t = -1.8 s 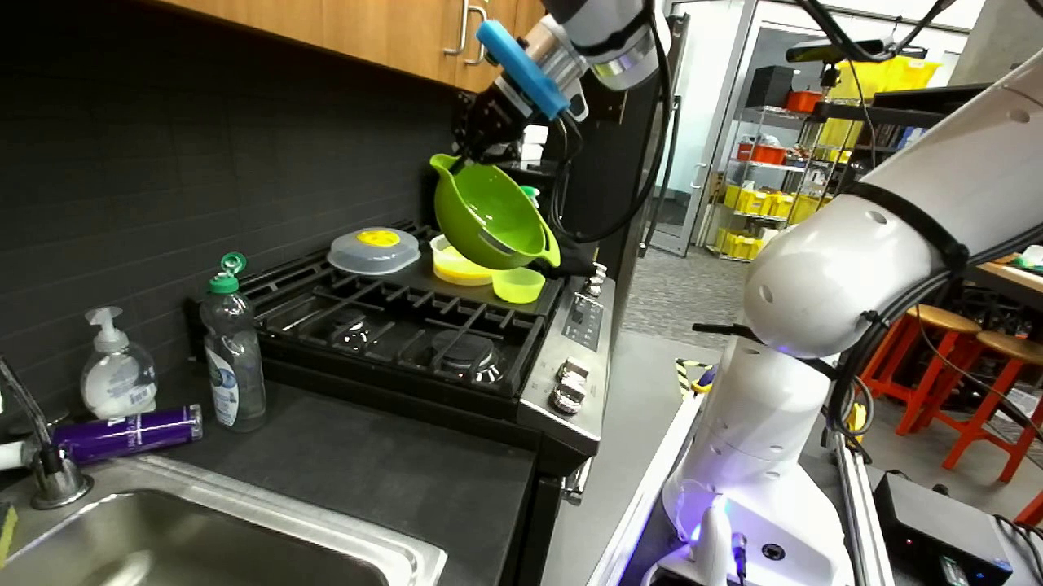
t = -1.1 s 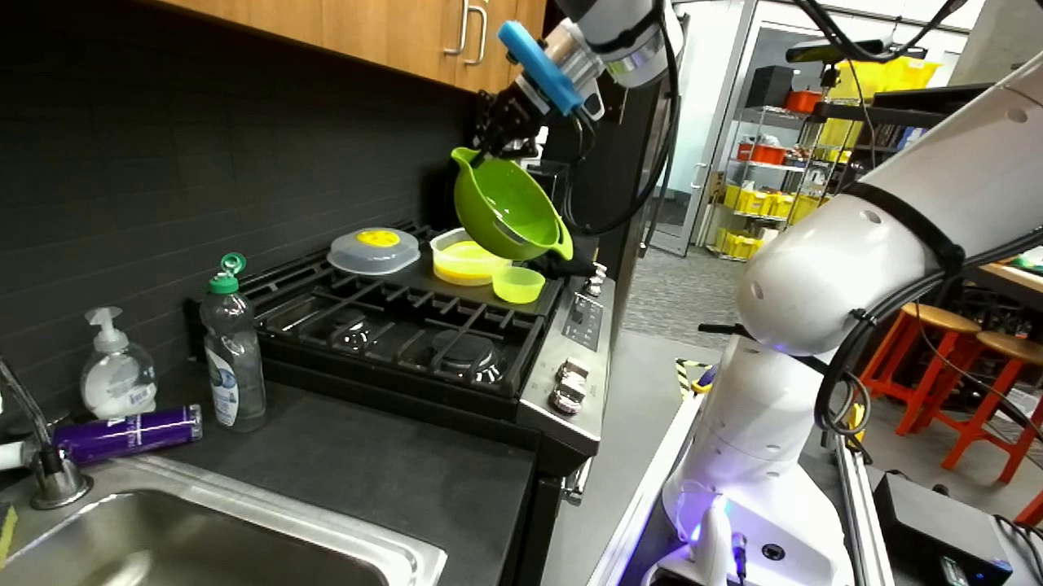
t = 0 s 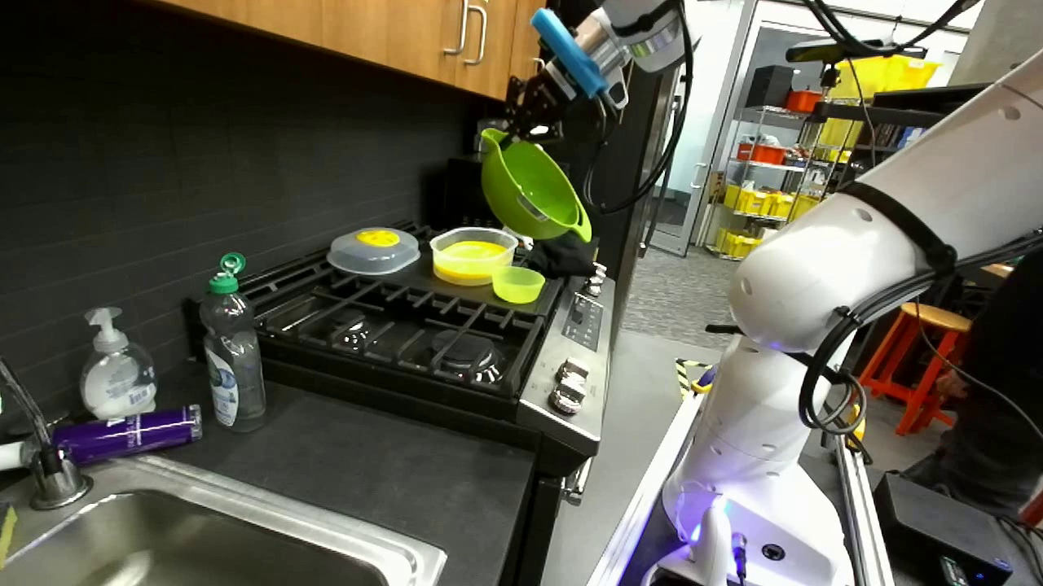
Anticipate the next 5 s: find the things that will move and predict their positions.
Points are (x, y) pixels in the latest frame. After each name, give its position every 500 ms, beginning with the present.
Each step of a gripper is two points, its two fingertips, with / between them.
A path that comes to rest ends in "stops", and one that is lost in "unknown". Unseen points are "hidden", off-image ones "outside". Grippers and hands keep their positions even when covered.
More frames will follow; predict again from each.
green mixing bowl with spout: (531, 187) (527, 176) (513, 165) (480, 168) (453, 189) (451, 221) (459, 263) (465, 281) (447, 267) (440, 252) (440, 234)
gripper: (499, 147)/(498, 146) (495, 140)/(494, 139) (485, 124)/(484, 123) (438, 120)/(438, 119) (418, 150)/(417, 149) (392, 164)/(392, 163) (405, 212)/(404, 211) (422, 233)/(421, 232) (387, 219)/(386, 218) (395, 204)/(393, 202) (417, 184)/(415, 183)

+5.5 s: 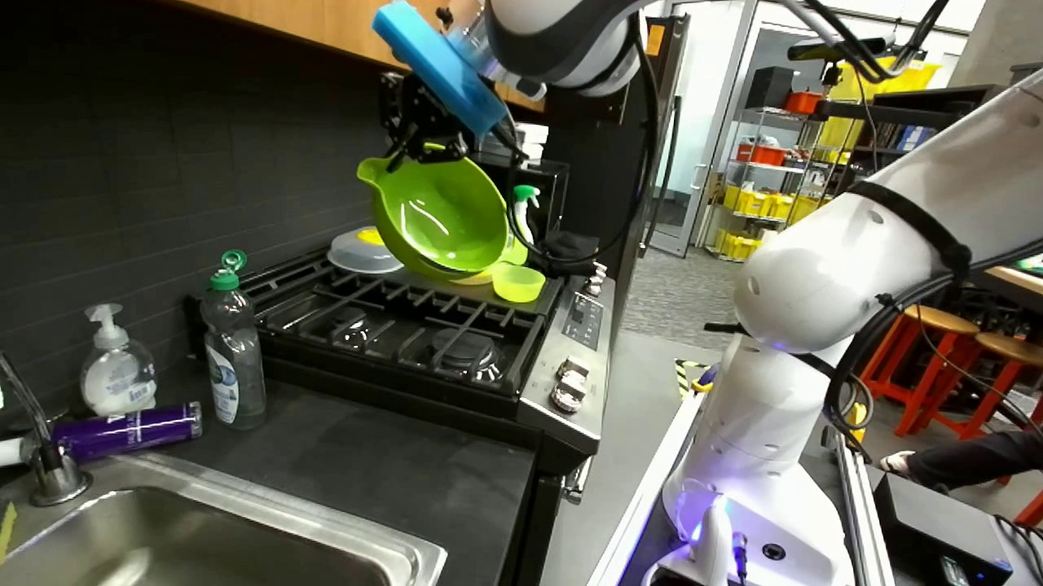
green mixing bowl with spout: (440, 215) (458, 225) (479, 224) (500, 221) (512, 215) (505, 209) (486, 208) (465, 212) (447, 227) (433, 239) (419, 243)
gripper: (390, 169)/(388, 168) (405, 191)/(403, 190) (430, 200)/(428, 199) (443, 204)/(442, 203) (454, 205)/(453, 205) (445, 203)/(443, 203) (424, 211)/(422, 211) (404, 214)/(402, 214) (384, 238)/(383, 238) (375, 250)/(373, 250) (358, 249)/(356, 249)

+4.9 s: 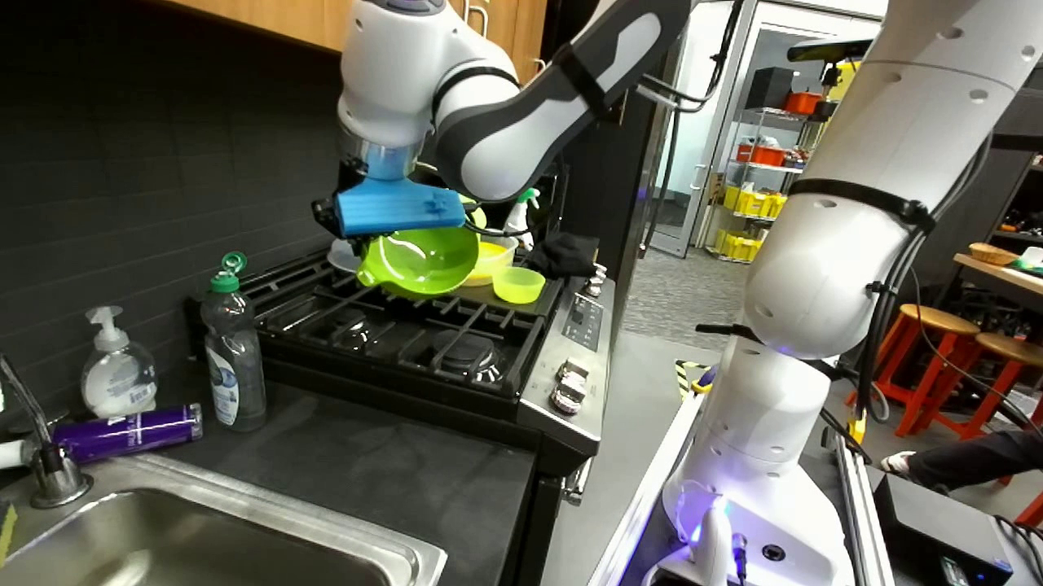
green mixing bowl with spout: (420, 243) (407, 247) (393, 252) (380, 254) (374, 255) (380, 254) (381, 254) (381, 254) (378, 259) (358, 289) (361, 291)
gripper: (360, 249)/(359, 249) (349, 257)/(347, 257) (331, 257)/(330, 257) (309, 258)/(307, 258) (309, 261)/(308, 261) (318, 258)/(316, 258) (319, 259)/(318, 259) (319, 260)/(318, 260) (319, 260)/(318, 260) (334, 261)/(305, 264) (347, 256)/(291, 262)

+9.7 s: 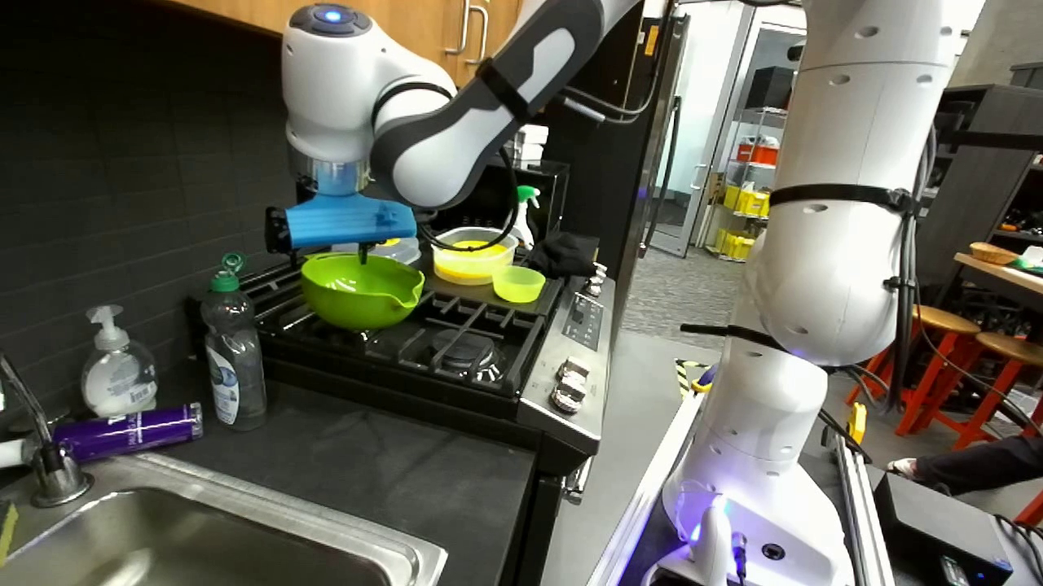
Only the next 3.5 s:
gripper: (359, 258)/(297, 264) (342, 251)/(273, 255) (364, 263)/(293, 258) (435, 290)/(373, 276) (477, 247)/(423, 224) (472, 223)/(425, 193) (460, 224)/(415, 194) (460, 224)/(415, 194)

